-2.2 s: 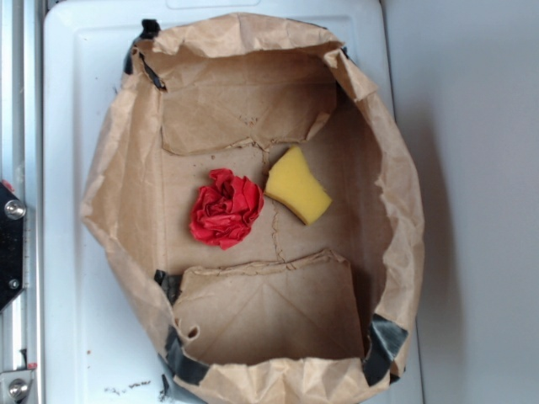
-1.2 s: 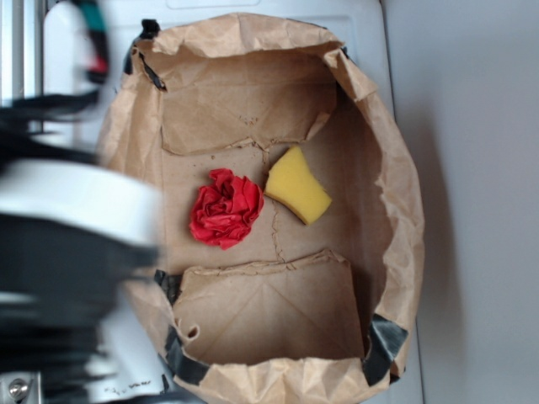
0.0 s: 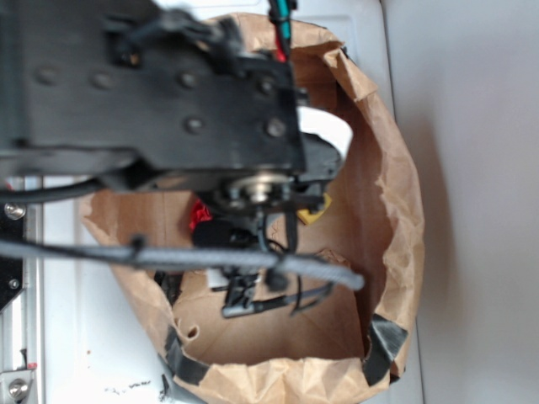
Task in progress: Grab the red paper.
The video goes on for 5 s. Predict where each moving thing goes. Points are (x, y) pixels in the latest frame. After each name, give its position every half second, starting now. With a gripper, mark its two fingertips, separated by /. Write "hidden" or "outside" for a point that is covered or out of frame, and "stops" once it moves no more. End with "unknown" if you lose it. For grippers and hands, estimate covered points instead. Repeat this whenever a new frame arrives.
black robot gripper: (253, 156)/(236, 265) (227, 156)/(212, 256) (225, 156)/(212, 256) (225, 156)/(213, 257) (225, 156)/(215, 258) (227, 158)/(220, 259) (232, 160)/(231, 259) (225, 156)/(236, 248) (219, 164)/(240, 247) (216, 177)/(238, 242) (216, 186)/(233, 236)

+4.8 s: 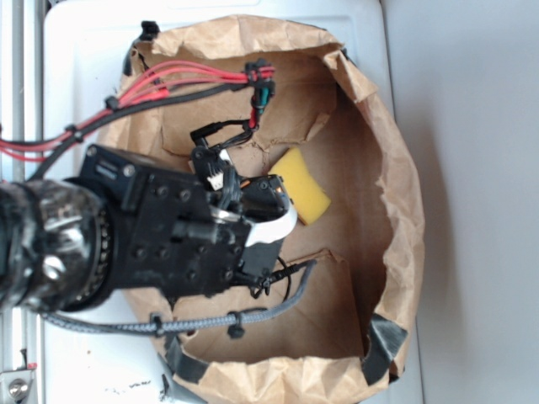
black robot gripper: (216, 185)/(235, 236) (211, 191)/(226, 241) (190, 215)/(200, 265) (213, 204)/(224, 262) (232, 200)/(243, 259) (229, 184)/(243, 264) (232, 173)/(248, 259) (232, 163)/(251, 252) (214, 160)/(232, 250) (196, 156)/(214, 249) (190, 151)/(204, 244)

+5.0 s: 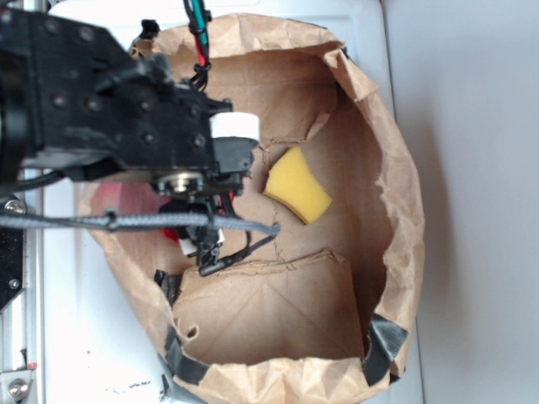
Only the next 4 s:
black robot gripper: (190, 151)/(204, 244) (185, 155)/(190, 250) (185, 160)/(200, 249) (181, 161)/(214, 246) (179, 168)/(221, 248) (182, 178)/(214, 244) (185, 189)/(208, 237) (169, 194)/(188, 246) (164, 194)/(182, 248)

